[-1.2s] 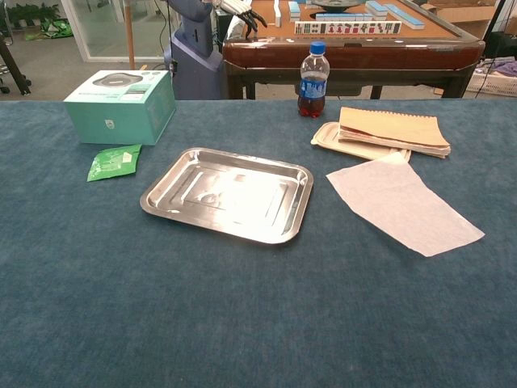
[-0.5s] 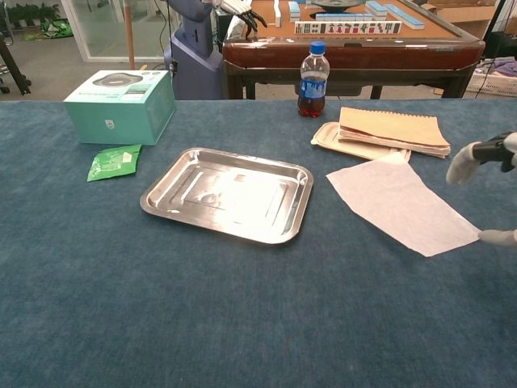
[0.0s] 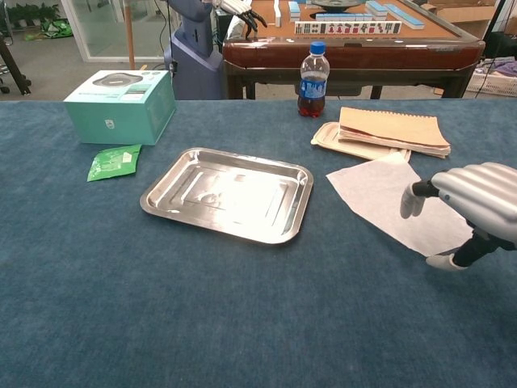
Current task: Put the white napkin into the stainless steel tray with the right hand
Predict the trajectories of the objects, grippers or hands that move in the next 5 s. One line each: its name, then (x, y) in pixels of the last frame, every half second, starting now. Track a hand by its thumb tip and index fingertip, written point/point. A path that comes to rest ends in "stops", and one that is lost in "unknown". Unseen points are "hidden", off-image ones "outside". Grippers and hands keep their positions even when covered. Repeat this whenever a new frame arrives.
white napkin: (403, 205) (403, 205) (403, 205) (403, 203) (401, 196) (393, 171) (342, 131) (248, 109) (230, 158) (247, 181) (238, 186)
right robot hand: (427, 260)/(405, 216) (403, 257)/(389, 223) (402, 253)/(394, 229) (406, 243)/(404, 229) (409, 228)/(407, 217) (401, 177)/(396, 165) (338, 92)/(329, 77) (243, 52)/(232, 36) (252, 123)/(243, 114) (278, 161)/(271, 154) (271, 179)/(265, 172)

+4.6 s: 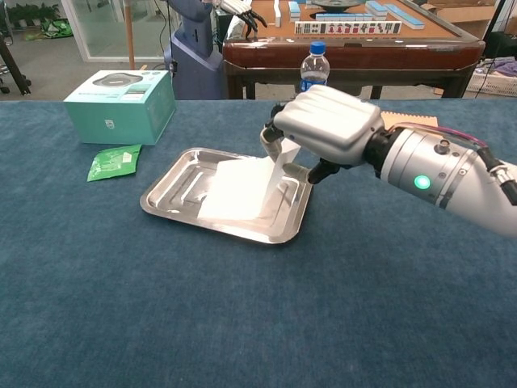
white napkin: (251, 183) (235, 187) (224, 188) (221, 188) (224, 189) stops
right robot hand: (284, 167)/(276, 159) (267, 182)/(262, 175) (264, 189)/(259, 183) (264, 192)/(250, 179) (270, 202)/(240, 163) (281, 192)/(246, 148) (301, 167)/(271, 172) (292, 187)/(268, 203) (284, 198)/(265, 212) (281, 210)/(264, 225) (296, 182)/(274, 194)

